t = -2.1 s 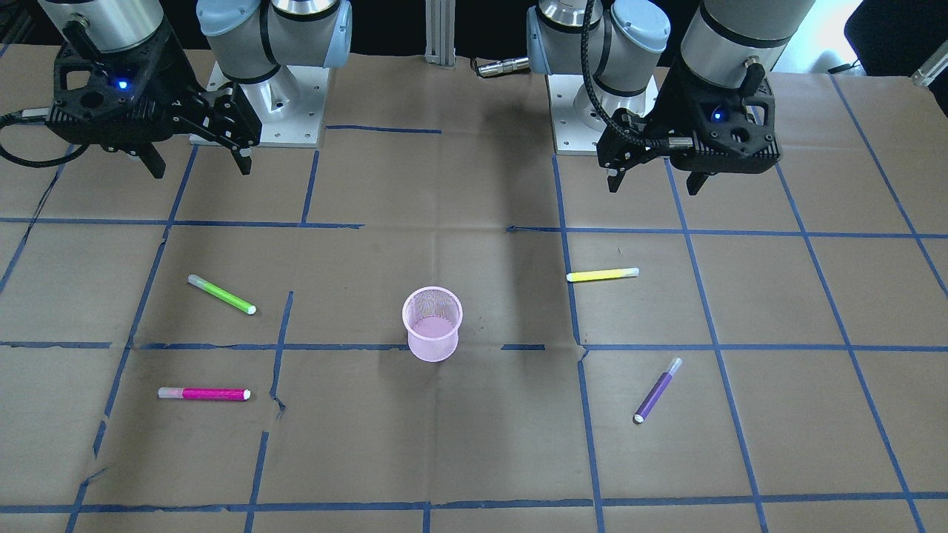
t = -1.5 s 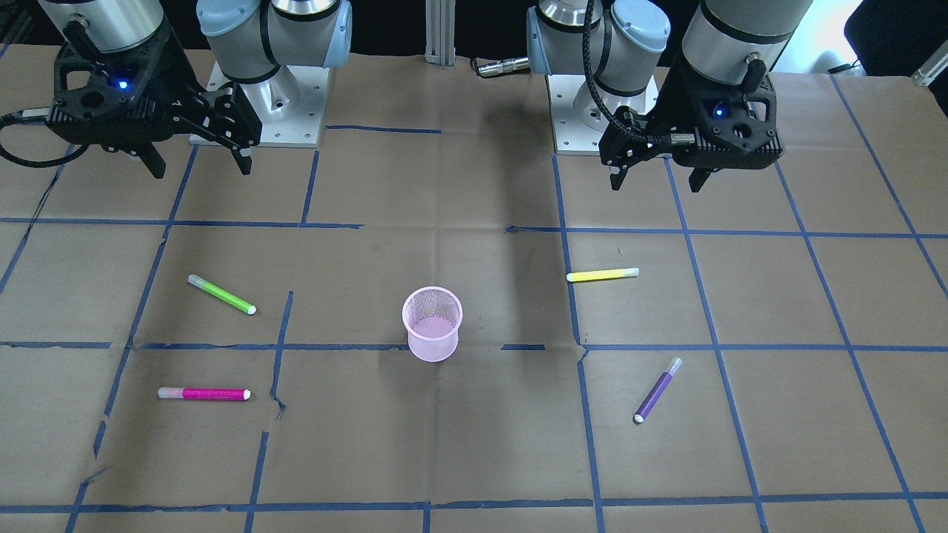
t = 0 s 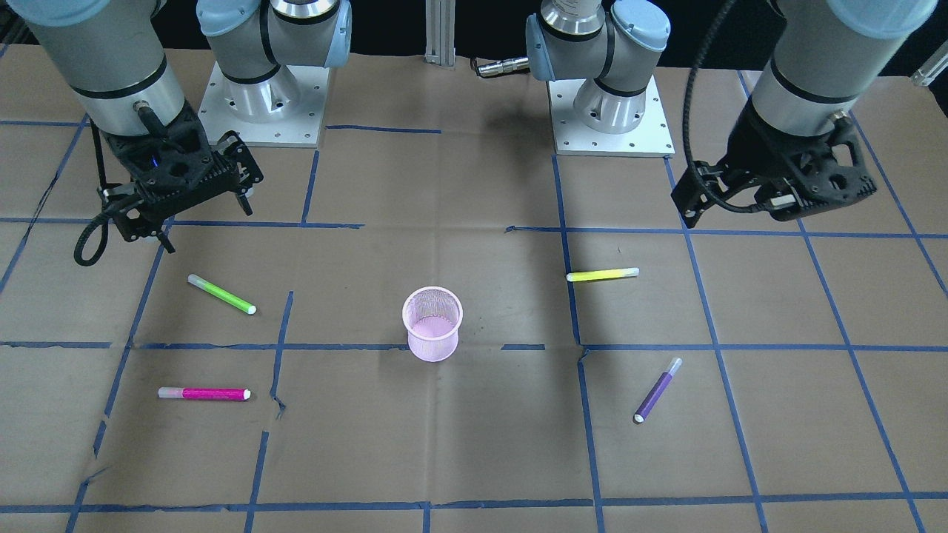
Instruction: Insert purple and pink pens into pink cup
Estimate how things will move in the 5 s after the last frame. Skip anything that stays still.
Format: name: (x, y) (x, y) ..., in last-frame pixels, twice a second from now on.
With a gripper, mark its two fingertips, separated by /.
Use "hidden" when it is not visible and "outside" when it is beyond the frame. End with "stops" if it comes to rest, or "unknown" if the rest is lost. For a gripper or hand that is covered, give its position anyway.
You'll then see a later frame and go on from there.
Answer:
robot's left gripper: (754, 206)/(688, 224) (764, 221)/(731, 268) (714, 224)/(712, 281) (684, 235)/(708, 294) (674, 271)/(718, 322) (682, 303)/(729, 349) (662, 342)/(704, 388) (648, 361)/(686, 406) (640, 362)/(676, 406) (637, 359)/(672, 403) (642, 365)/(667, 396)
robot's right gripper: (245, 212)/(175, 245) (197, 264)/(149, 315) (206, 317)/(182, 372) (218, 345)/(204, 399) (232, 364)/(220, 419) (237, 371)/(225, 425) (239, 373)/(228, 419) (240, 375)/(231, 415) (243, 382)/(238, 408) stops

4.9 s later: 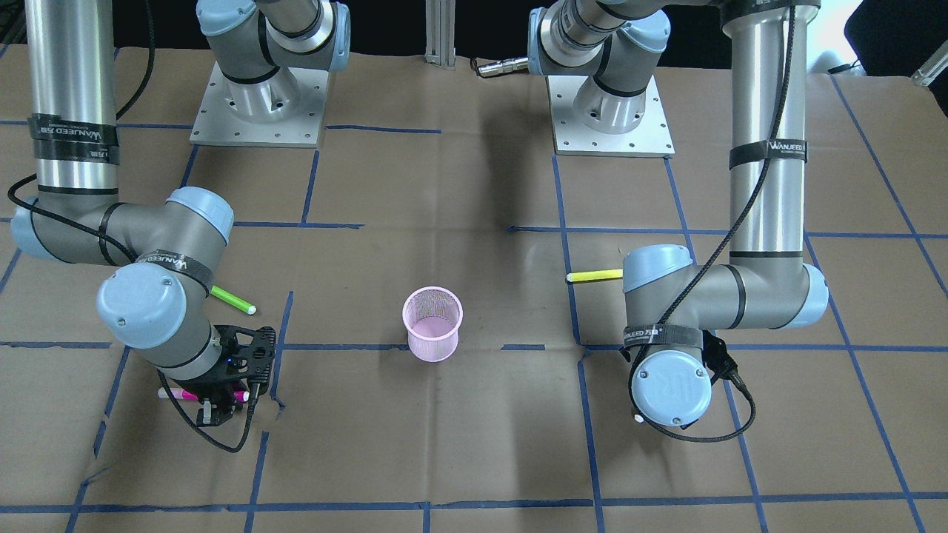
pink pen: (204, 394) (203, 398) (196, 406) (254, 379) (333, 341) (379, 319) (424, 297) (446, 293) (446, 303) (442, 312) (437, 321)
purple pen: (658, 389) (656, 385) (656, 384) (657, 383) (658, 383) (659, 382) (660, 381) (668, 368) (681, 343) (683, 316) (683, 290)
robot's left gripper: (641, 363)/(669, 398) (649, 373)/(661, 388) (652, 377)/(658, 384) (653, 378)/(659, 384) (654, 378)/(660, 385) (652, 377)/(660, 386) (655, 377)/(661, 384) (661, 369)/(667, 376) (682, 329)/(687, 337) (689, 290)/(691, 300) (684, 273)/(684, 283)
robot's right gripper: (241, 387)/(237, 408) (241, 392)/(239, 401) (229, 400)/(227, 411) (287, 384)/(284, 395) (378, 318)/(375, 329) (468, 268)/(467, 278) (473, 266)/(472, 275) (471, 277)/(470, 286) (472, 287)/(471, 296) (470, 292)/(469, 302) (469, 281)/(464, 315)

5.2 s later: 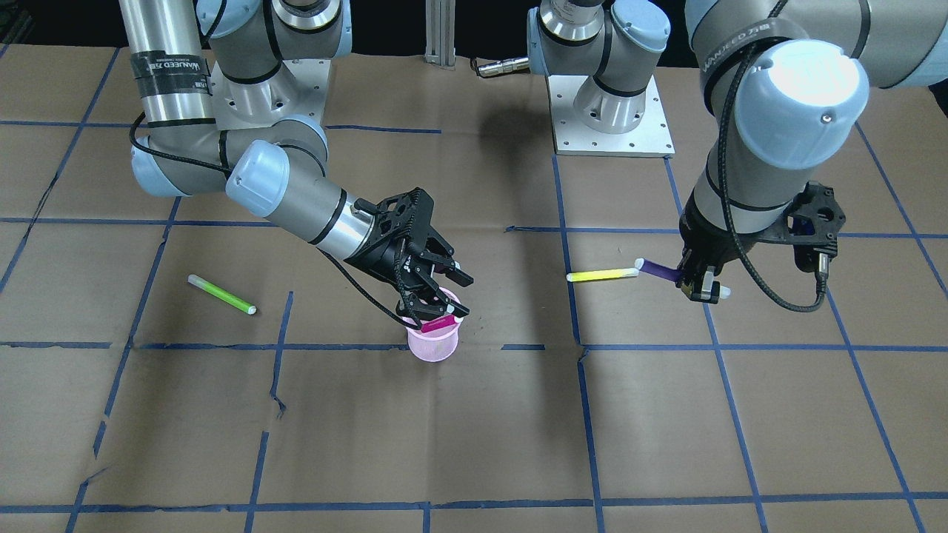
purple pen: (683, 278) (669, 265) (653, 252) (598, 264) (509, 288) (426, 309) (414, 304) (404, 298) (412, 303) (428, 314) (429, 318)
robot's left gripper: (681, 269)/(681, 280) (667, 259)/(668, 269) (656, 249)/(658, 260) (607, 261)/(608, 272) (510, 282)/(512, 293) (429, 308)/(432, 318) (417, 302)/(421, 311) (402, 294)/(406, 302) (413, 290)/(416, 298) (425, 293)/(430, 305) (448, 283)/(465, 326)
robot's right gripper: (466, 281)/(458, 320) (426, 270)/(405, 326) (305, 229)/(249, 275) (221, 195)/(144, 198) (215, 184)/(139, 176) (240, 192)/(163, 188) (233, 190)/(156, 185) stops

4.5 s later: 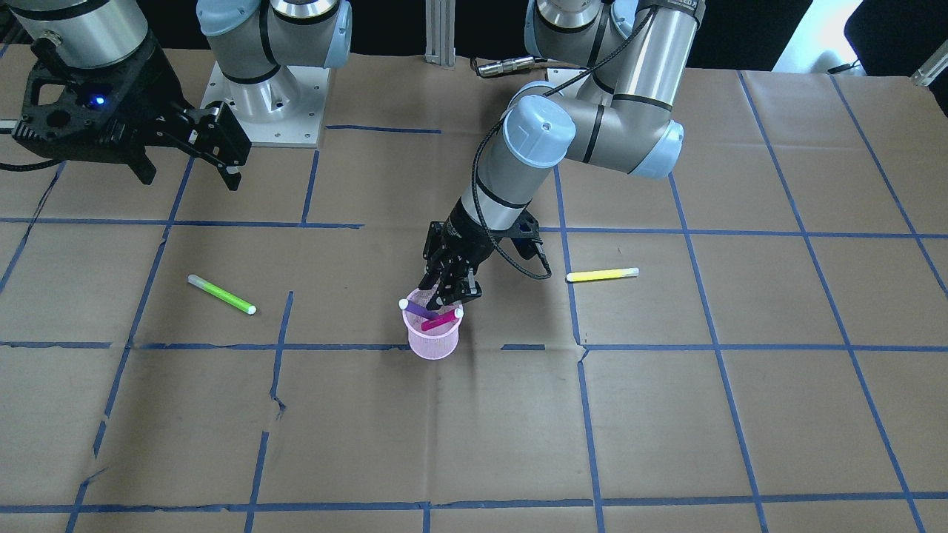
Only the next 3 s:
robot's left gripper: (425, 293)/(430, 306) (448, 283)/(466, 326) (532, 271)/(533, 311) (638, 232)/(612, 263) (684, 217)/(631, 237) (679, 221)/(614, 228) (665, 204)/(597, 207)

